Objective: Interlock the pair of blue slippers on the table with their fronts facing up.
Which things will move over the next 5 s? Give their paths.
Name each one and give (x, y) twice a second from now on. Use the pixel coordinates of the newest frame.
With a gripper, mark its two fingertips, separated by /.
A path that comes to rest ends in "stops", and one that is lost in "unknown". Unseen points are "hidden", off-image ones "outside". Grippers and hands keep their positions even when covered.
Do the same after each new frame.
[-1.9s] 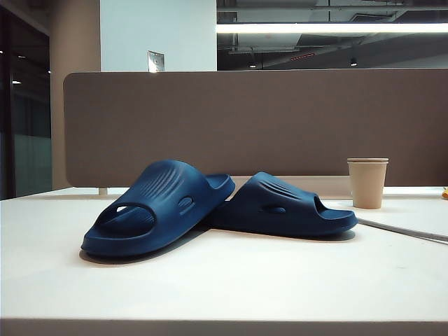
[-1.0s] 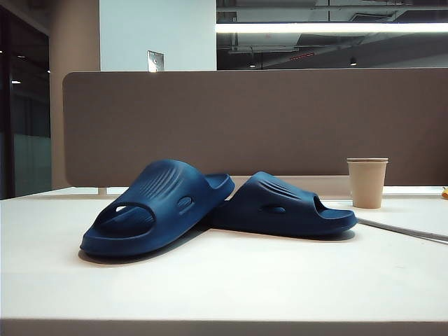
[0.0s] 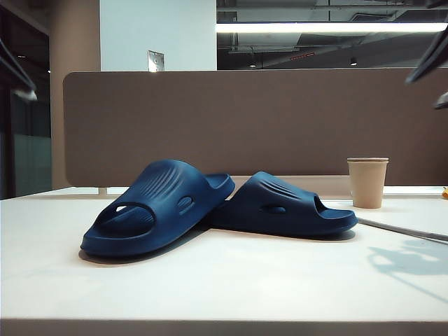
robot's left gripper: (29, 90)/(31, 87) (59, 123)/(87, 85) (79, 191)/(110, 157) (97, 169)/(122, 142) (161, 137)/(185, 117) (188, 131)/(211, 106) (191, 122)/(214, 96) (192, 118)/(215, 92) (191, 121)/(214, 95) (181, 136)/(206, 113) (100, 212)/(137, 188)
robot's right gripper: (412, 82)/(436, 106) (386, 117)/(406, 138) (365, 151)/(380, 166) (347, 178)/(365, 196) (338, 186)/(355, 205) (344, 200)/(364, 220) (336, 213)/(357, 233) (328, 215)/(348, 235) (331, 223)/(336, 228) (339, 223)/(343, 226) (340, 223)/(344, 226)

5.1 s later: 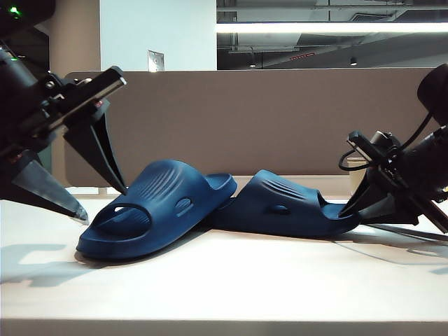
blue slipper: (157, 210) (154, 211) (153, 211) (151, 211) (149, 211) (150, 211) (158, 205) (164, 198) (161, 200) (149, 187) (106, 161)
blue slipper: (270, 207) (269, 207) (268, 207) (267, 207) (266, 207) (265, 208) (260, 209) (260, 209) (260, 209) (267, 207) (296, 201)
robot's left gripper: (89, 220)/(128, 195) (54, 234)/(89, 200) (66, 244)/(96, 204) (61, 261)/(93, 221) (60, 270)/(92, 230) (65, 267)/(96, 227) (113, 260)/(140, 221) (118, 254)/(135, 232) (115, 252)/(124, 240) (91, 213)/(97, 208) (19, 171)/(25, 167)
robot's right gripper: (340, 223)/(344, 226) (338, 222)/(342, 225) (338, 222)/(342, 225) (336, 221)/(340, 225) (336, 221)/(340, 225) (332, 221)/(336, 225) (329, 222)/(333, 225) (329, 222)/(333, 225) (329, 222)/(333, 225) (334, 220)/(338, 224) (374, 209)/(377, 213)

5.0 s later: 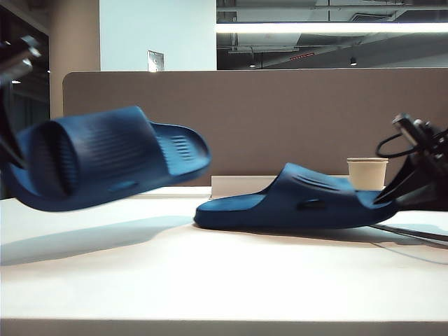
blue slipper: (104, 160) (85, 151) (85, 190) (88, 206) (93, 213) (97, 219) (100, 222) (112, 224) (122, 224) (132, 225) (138, 223)
blue slipper: (298, 201) (321, 172) (332, 148) (324, 143) (307, 146) (289, 153) (270, 176) (260, 185) (256, 183) (245, 188) (231, 189)
robot's left gripper: (13, 168)/(19, 165) outside outside outside outside outside outside outside/(4, 237) (12, 240)/(17, 238) (33, 246)/(37, 244) (48, 241)/(53, 240)
robot's right gripper: (376, 208)/(380, 211) (404, 145)/(408, 148) (422, 108)/(426, 111) (407, 92)/(410, 96) (387, 115)/(389, 119) (383, 137)/(386, 140) (361, 152)/(364, 155) (346, 177)/(349, 179) (331, 171)/(334, 172) (310, 182)/(313, 184) (290, 193)/(293, 194)

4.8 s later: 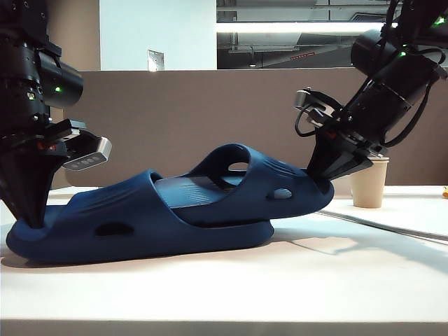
blue slipper: (139, 222) (138, 224) (135, 225) (134, 225) (138, 224) (172, 215) (186, 212) (186, 213) (183, 216) stops
blue slipper: (235, 188) (224, 191) (213, 192) (206, 192) (209, 191) (237, 187) (249, 186) (249, 186) (247, 188) stops
robot's left gripper: (46, 233)/(50, 232) (49, 241)/(54, 240) (48, 242)/(52, 241) (50, 242)/(54, 241) (51, 242)/(56, 241) (83, 231)/(87, 230) (92, 227)/(97, 226) (86, 228)/(94, 227) (74, 227)/(88, 227) (83, 176)/(113, 174) (92, 7)/outside
robot's right gripper: (297, 185)/(300, 186) (282, 197)/(285, 198) (263, 196)/(266, 197) (259, 196)/(262, 197) (251, 201)/(268, 204) (283, 187)/(311, 193) (315, 184)/(343, 192) (327, 131)/(357, 139) (326, 125)/(355, 134) (327, 106)/(356, 117) (353, 13)/(385, 29)

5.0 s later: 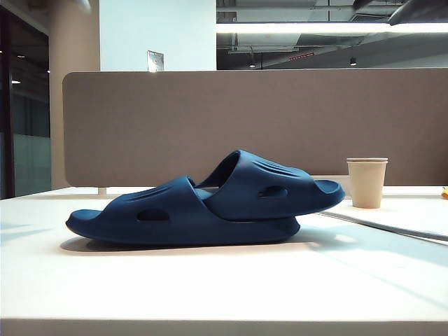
robot's right gripper: (357, 5)/(390, 23) outside outside outside outside outside outside outside outside outside outside

